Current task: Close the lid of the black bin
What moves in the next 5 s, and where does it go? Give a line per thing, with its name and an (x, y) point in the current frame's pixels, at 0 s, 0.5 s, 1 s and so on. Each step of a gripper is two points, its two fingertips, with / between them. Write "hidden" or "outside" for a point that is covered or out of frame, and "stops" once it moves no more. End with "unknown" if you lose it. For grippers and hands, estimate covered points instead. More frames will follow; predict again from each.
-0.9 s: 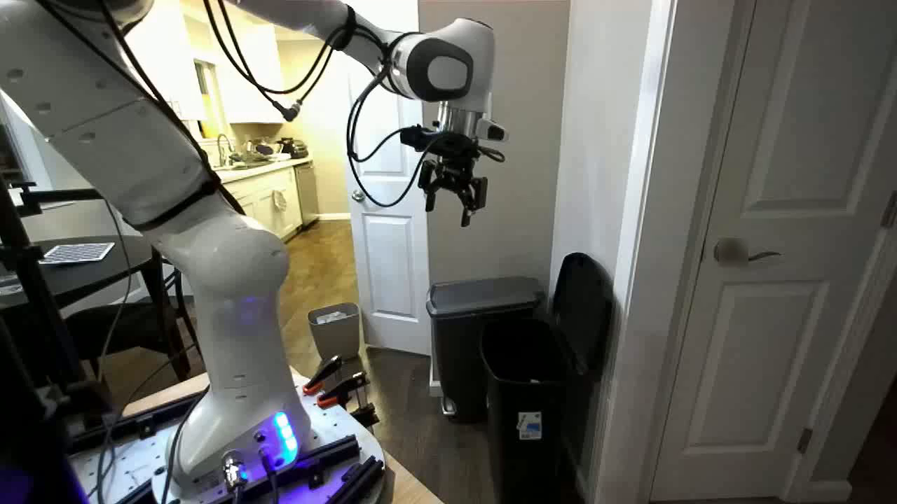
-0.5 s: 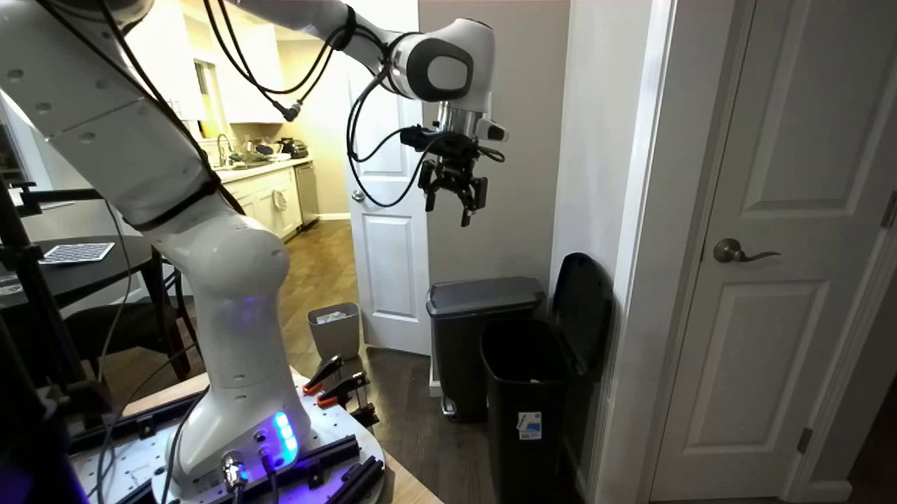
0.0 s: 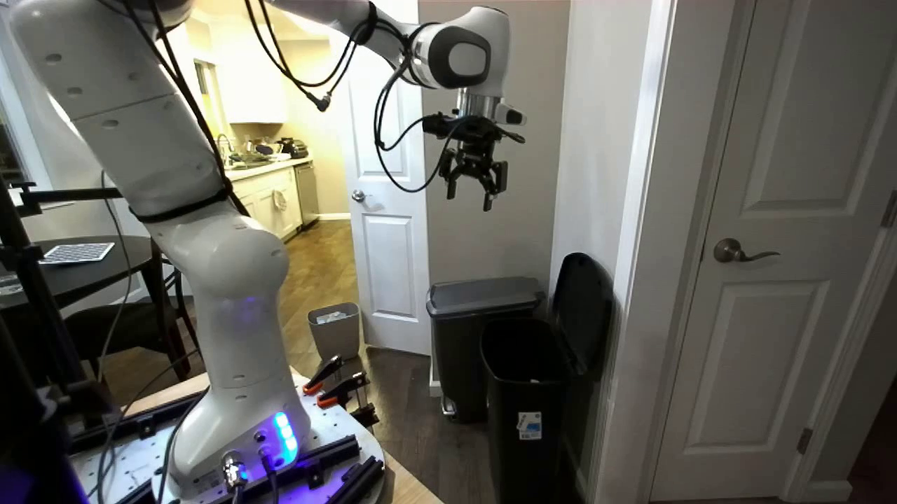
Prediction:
gripper: (485, 211)/(452, 201) (544, 196)/(512, 189) (574, 207)/(543, 202) (576, 206)/(545, 200) (579, 207)/(548, 203) (595, 208)/(563, 209) (601, 225)/(569, 226) (603, 228)/(571, 230) (603, 228)/(571, 230) (607, 238)/(575, 242) (606, 261)/(575, 265)

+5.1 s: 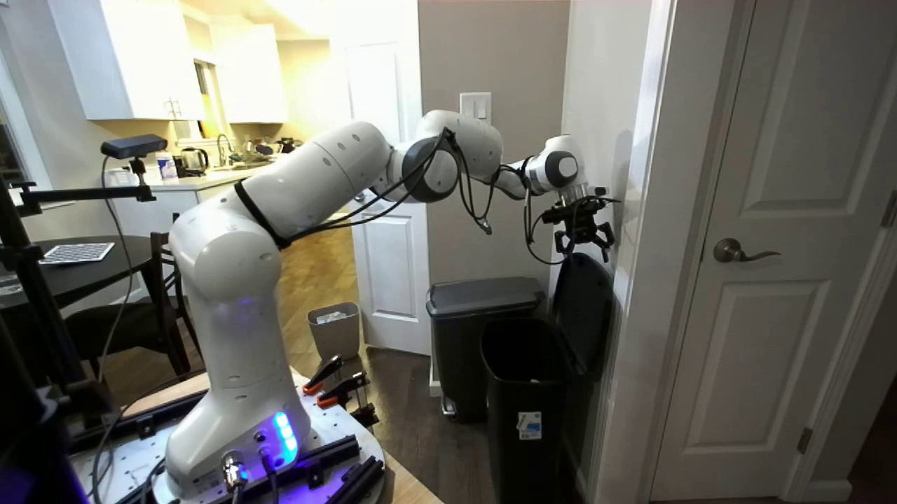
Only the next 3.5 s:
black bin lid: (582, 312) (582, 312) (582, 312) (582, 312) (581, 312) (571, 312) (551, 318) (523, 349)
gripper: (606, 262)/(575, 266) (605, 267)/(574, 272) (605, 268)/(574, 272) (609, 270)/(579, 275) (606, 277)/(577, 282) (584, 278)/(556, 277) (553, 272)/(527, 263) (537, 265)/(513, 253)

